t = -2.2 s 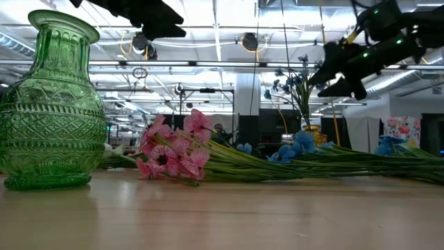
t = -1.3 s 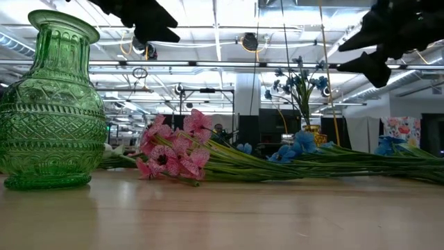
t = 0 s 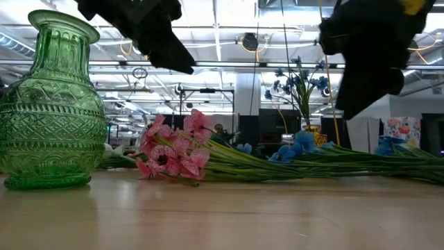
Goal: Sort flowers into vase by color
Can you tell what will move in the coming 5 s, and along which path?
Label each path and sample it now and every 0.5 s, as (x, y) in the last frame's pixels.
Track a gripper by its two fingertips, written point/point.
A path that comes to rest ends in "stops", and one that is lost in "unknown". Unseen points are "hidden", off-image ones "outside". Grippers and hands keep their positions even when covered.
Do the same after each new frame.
blue flower bunch: (327, 156) (327, 156) (322, 148) (317, 78) (324, 8) (339, 3) (329, 11) (319, 38) (311, 56) (307, 66) (304, 75)
robot's left gripper: (192, 72)/(191, 62) (193, 89)/(191, 82) (193, 87)/(189, 79) (195, 85)/(191, 77) (209, 68)/(207, 58) (217, 60)/(219, 49) (217, 59)/(221, 50) (218, 57)/(222, 47) (218, 59)/(222, 49) stops
robot's right gripper: (337, 109)/(345, 119) (344, 144)/(354, 147) (351, 175)/(358, 173) (330, 109)/(331, 110) outside outside (325, 26)/(325, 26) (309, 55)/(310, 55) (304, 69)/(304, 69) (300, 75)/(301, 75) (297, 88)/(298, 88)

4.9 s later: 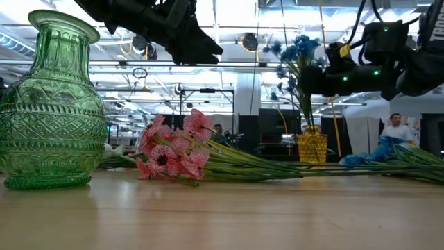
blue flower bunch: (305, 73) (303, 78) (302, 85) stops
robot's left gripper: (217, 60)/(221, 51) (217, 61)/(220, 52) (215, 64)/(219, 55) (214, 66)/(219, 55) (222, 72)/(230, 59) (236, 110)/(248, 102) (229, 133)/(249, 120) (230, 150)/(250, 139) (235, 164)/(255, 152) (239, 161)/(248, 155) (245, 157)/(245, 156)
robot's right gripper: (298, 85)/(298, 85) (295, 89)/(300, 90) (295, 84)/(309, 85) (305, 79)/(320, 79) (324, 59)/(340, 59) (333, 53)/(349, 54) (333, 51)/(349, 53) (333, 47)/(349, 50) (332, 43)/(348, 45) stops

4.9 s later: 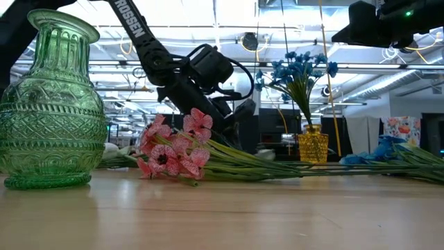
white tulip: (253, 156) (253, 135) (234, 112) (210, 71) (185, 27) (163, 7) stops
robot's left gripper: (243, 158)/(244, 158) (252, 136)/(253, 136) (231, 105)/(231, 105) (206, 75)/(206, 75) (177, 28)/(177, 28) outside outside outside outside outside outside
robot's right gripper: (332, 40)/(347, 43) (332, 39)/(347, 42) (333, 36)/(346, 40) (333, 35)/(346, 40) (331, 27)/(343, 36) outside/(333, 10) outside outside outside/(164, 5) outside outside

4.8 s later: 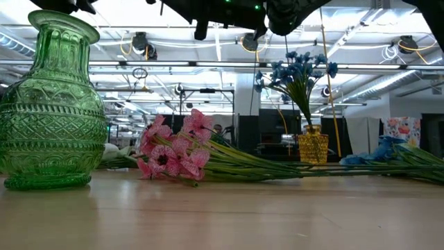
white tulip: (162, 3) (169, 4) (173, 7) (169, 9) (165, 12) (160, 24) (154, 42) (151, 50) (149, 59) (143, 72) (138, 76)
robot's left gripper: outside outside outside outside outside (163, 18)/(163, 18) (157, 50)/(157, 50) (154, 61)/(154, 61) (152, 69)/(153, 67) (144, 81)/(149, 79) (137, 87)/(141, 84)
robot's right gripper: outside (166, 3)/(166, 3) (172, 17)/(172, 17) (172, 19)/(172, 19) (180, 24)/(182, 30) (227, 26)/(230, 40) (243, 38)/(244, 52) (243, 29)/(243, 44) stops

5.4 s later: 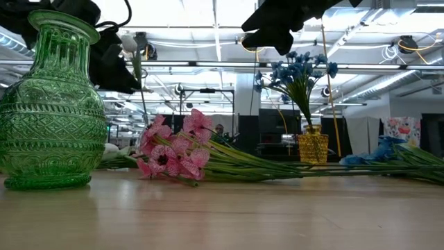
white tulip: (135, 156) (135, 156) (135, 156) (135, 156) (135, 156) (135, 156) (135, 156) (137, 155) (141, 142) (142, 111) (144, 81)
pink flower bunch: (214, 156) (214, 156) (214, 156) (214, 156) (214, 156) (214, 156) (214, 156) (218, 157) (227, 157) (239, 157) (251, 156)
robot's left gripper: (132, 92)/(139, 87) (122, 103)/(132, 93) (123, 95)/(129, 79) (121, 90)/(124, 73) (120, 87)/(123, 70) (120, 86)/(124, 71) (120, 86)/(125, 71) (120, 86)/(125, 72) (120, 86)/(125, 72) (120, 86)/(125, 72) (132, 63)/(134, 45)
robot's right gripper: (242, 29)/(243, 44) (243, 28)/(243, 43) (208, 42)/(212, 58) (162, 95)/(173, 106) (136, 125)/(151, 135) (132, 134)/(147, 142) (129, 146)/(144, 152) (134, 157)/(145, 159) (146, 165)/(147, 165) (146, 141)/(146, 141) (158, 92)/(158, 92)

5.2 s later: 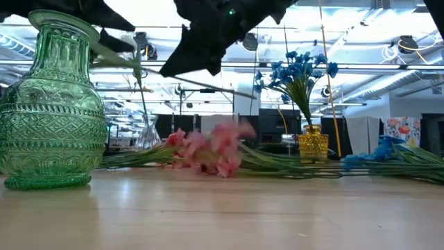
white tulip: (144, 69) (173, 31) (232, 13) (235, 6) (192, 6) (172, 6) (162, 6) (152, 7) (150, 10) (152, 13) (156, 16)
robot's left gripper: (134, 47)/(134, 29) (129, 24)/(127, 4) (129, 24)/(127, 4) (156, 10)/outside (178, 16)/outside (180, 10)/outside (178, 6)/(177, 0) (160, 11)/(159, 10) (141, 50)/(141, 49) (138, 53)/(138, 53) (141, 59)/(140, 58)
robot's right gripper: (163, 72)/(163, 72) (212, 40)/(212, 40) (241, 11)/(241, 11) outside outside outside outside outside outside outside/(166, 0) outside

